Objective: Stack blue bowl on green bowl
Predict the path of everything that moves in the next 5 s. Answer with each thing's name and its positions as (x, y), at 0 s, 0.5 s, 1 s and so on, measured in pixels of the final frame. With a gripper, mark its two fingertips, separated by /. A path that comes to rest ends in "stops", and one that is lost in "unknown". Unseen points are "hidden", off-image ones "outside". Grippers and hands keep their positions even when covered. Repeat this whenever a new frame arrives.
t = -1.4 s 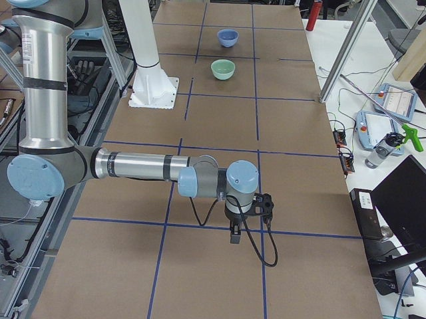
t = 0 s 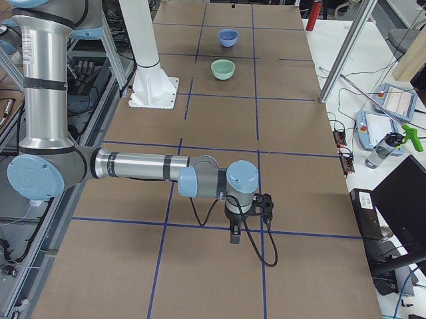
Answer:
blue bowl: (228, 38) (228, 38) (228, 38) (227, 37) (227, 36) (228, 31) (227, 44) (225, 59) (224, 66) stops
left gripper: (233, 8)/(233, 6) (229, 22)/(229, 19) (226, 31)/(226, 28) (227, 30)/(227, 28) (227, 29)/(227, 27) (227, 24)/(227, 22) (225, 36)/(225, 34) (223, 52)/(223, 50) (222, 58)/(222, 56) (226, 47)/(226, 45) (230, 36)/(230, 33)

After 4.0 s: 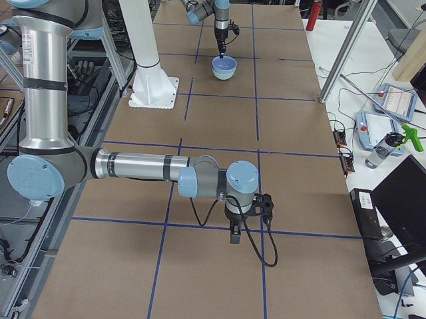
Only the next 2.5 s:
left gripper: (222, 58)/(222, 56) (226, 47)/(226, 45) (230, 36)/(230, 33) (231, 19)/(231, 17) outside outside

